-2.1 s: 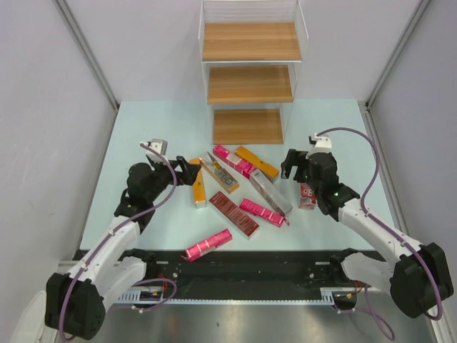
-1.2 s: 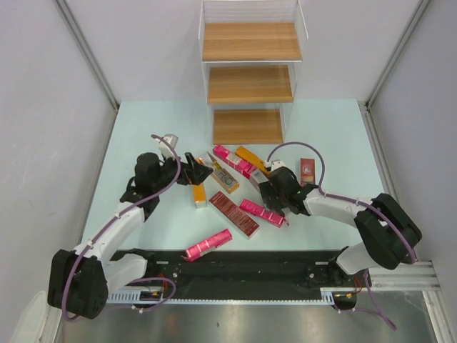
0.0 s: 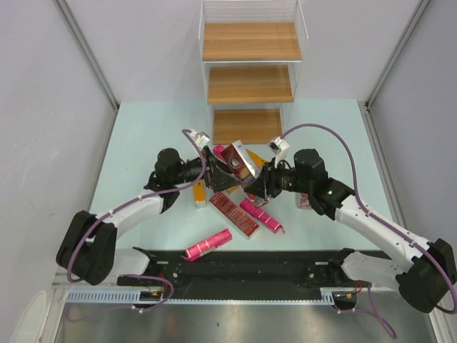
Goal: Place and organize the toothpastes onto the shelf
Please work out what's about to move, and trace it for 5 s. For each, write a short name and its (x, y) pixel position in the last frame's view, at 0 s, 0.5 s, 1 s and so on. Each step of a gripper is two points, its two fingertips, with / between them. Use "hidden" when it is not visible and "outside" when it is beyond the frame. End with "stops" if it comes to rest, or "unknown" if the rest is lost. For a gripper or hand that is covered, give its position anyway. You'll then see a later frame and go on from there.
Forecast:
red 3D toothpaste box: (245, 174) (242, 177) (239, 177) (237, 175) (239, 173) (245, 156) (237, 106) (226, 43) (228, 37) (230, 30) (231, 39)
robot's left gripper: (236, 171)/(242, 181) (246, 176)/(245, 178) (246, 177)/(245, 178) (241, 173)/(239, 175) (241, 169)/(237, 176) (189, 136)/(211, 137) (176, 146)/(199, 146) (184, 148)/(207, 151) stops
robot's right gripper: (245, 189)/(250, 186) (240, 194)/(244, 191) (238, 198)/(249, 189) (248, 199)/(257, 191) (252, 198)/(257, 194) (260, 182)/(266, 180) (250, 131)/(256, 130) (235, 63)/(242, 65) (238, 48)/(242, 53) (233, 48)/(237, 54) (233, 44)/(239, 55)

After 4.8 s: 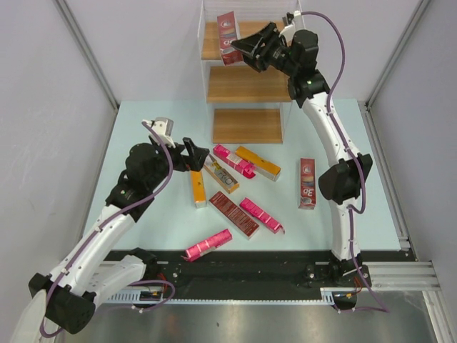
red 3D toothpaste box: (307, 184) (307, 184) (307, 184) (307, 184) (307, 184) (307, 184) (307, 184) (307, 179) (274, 183) (250, 186) (247, 186)
robot's left gripper: (185, 146)/(208, 149) (187, 144)/(209, 147) (194, 132)/(217, 136) (194, 142)/(216, 147) (195, 154)/(216, 158) (197, 163)/(218, 167) (198, 164)/(218, 168) (201, 166)/(220, 169) (214, 167)/(231, 168) (231, 173)/(245, 172) (240, 169)/(246, 168)
robot's right gripper: (233, 45)/(238, 54) (235, 47)/(243, 59) (239, 59)/(251, 71) (252, 92)/(269, 100) (279, 160)/(303, 166) (298, 188)/(321, 194) (297, 195)/(313, 199) (299, 196)/(311, 198) (275, 198)/(287, 197) (247, 206)/(258, 202) (246, 207)/(257, 202)

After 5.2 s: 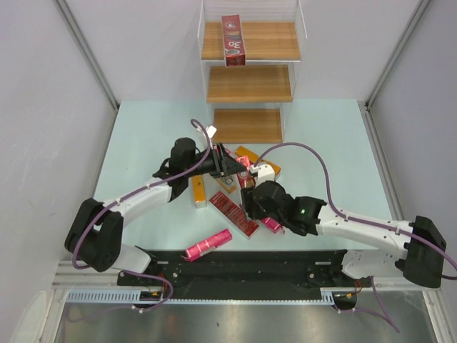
red 3D toothpaste box: (247, 186) (230, 176) (221, 162) (220, 157) (220, 157) (221, 160) (232, 156) (250, 155) (245, 137) (241, 74) (246, 31)
robot's left gripper: (241, 169)/(246, 168) (222, 158)/(227, 156) (210, 143)/(212, 141) (211, 134)/(211, 132) (211, 136)/(210, 134) (212, 137)/(210, 135) (202, 134)/(209, 132) (176, 134)/(197, 132) (176, 140)/(199, 138) (180, 142)/(203, 141) (181, 142)/(204, 142)
robot's right gripper: (243, 208)/(258, 202) (240, 189)/(261, 185) (236, 181)/(246, 182) (228, 187)/(235, 187) (232, 184)/(236, 183) (230, 186)/(232, 185) (245, 181)/(248, 180) (261, 178)/(265, 179) (257, 163)/(262, 163) (253, 102)/(259, 102) (253, 41)/(261, 43)

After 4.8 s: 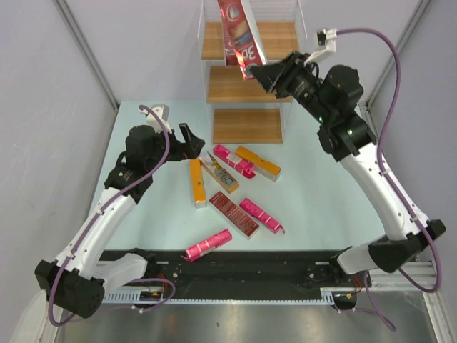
red 3D toothpaste box: (241, 34) (251, 27) (255, 24) (252, 27) (253, 34) stops
robot's left gripper: (181, 142)/(203, 141) (181, 143)/(203, 143) (181, 145)/(203, 145) (181, 146)/(203, 145) (181, 146)/(203, 145) (181, 146)/(204, 145) (181, 146)/(203, 146) (182, 149)/(204, 149) (186, 157)/(208, 157) (188, 160)/(209, 160) (188, 160)/(209, 160)
robot's right gripper: (253, 67)/(260, 68) (259, 36)/(266, 39) (259, 43)/(264, 48) (255, 47)/(259, 53) (253, 49)/(257, 57) (253, 49)/(258, 61) (256, 58)/(263, 73) (260, 92)/(273, 102) (242, 166)/(264, 163) (233, 211)/(253, 203) (231, 221)/(245, 214)

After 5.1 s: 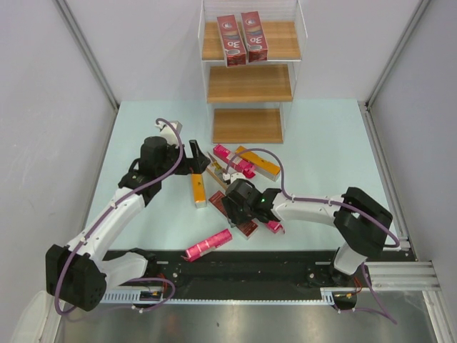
red toothpaste box with white text: (233, 214) (232, 214) (232, 214) (239, 202) (245, 191) (247, 187) (247, 185) (231, 169) (218, 152) (214, 149) (213, 153)
robot's left gripper: (188, 160)/(209, 160) (189, 161)/(210, 161) (192, 162)/(212, 163) (198, 161)/(217, 162) (217, 168)/(230, 167) (240, 176)/(249, 176) (244, 172)/(248, 172) (230, 160)/(233, 159) (213, 139)/(213, 138) (211, 135)/(209, 134) (210, 139)/(207, 138)
robot's right gripper: (230, 221)/(244, 214) (228, 221)/(242, 214) (228, 221)/(242, 214) (237, 214)/(251, 208) (241, 196)/(256, 192) (242, 193)/(257, 189) (240, 192)/(255, 188) (238, 186)/(261, 181) (238, 179)/(253, 178) (220, 188)/(228, 183) (222, 181)/(225, 178)

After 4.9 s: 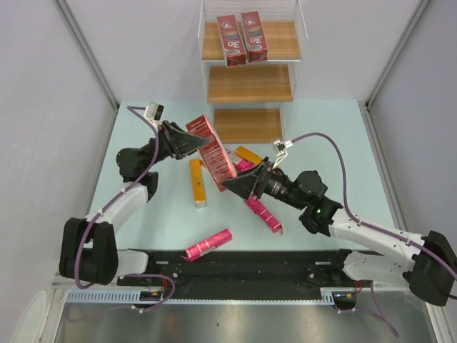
red toothpaste box with white text: (212, 153) (216, 152) (234, 144) (241, 131) (244, 94) (262, 31) (278, 26) (276, 30) (274, 34) (275, 37) (276, 38)
robot's left gripper: (210, 138)/(208, 138) (212, 139)/(204, 137) (192, 130)/(201, 129) (176, 148)/(195, 145) (173, 150)/(193, 147) (171, 150)/(192, 148) (174, 156)/(193, 153) stops
robot's right gripper: (222, 182)/(227, 177) (223, 182)/(227, 179) (244, 168)/(247, 167) (250, 162)/(255, 160) (248, 124)/(254, 124) (263, 55)/(268, 56) (284, 47)/(288, 52) (282, 46)/(285, 52) (276, 45)/(278, 53) (273, 45)/(279, 60) (274, 52)/(282, 68)

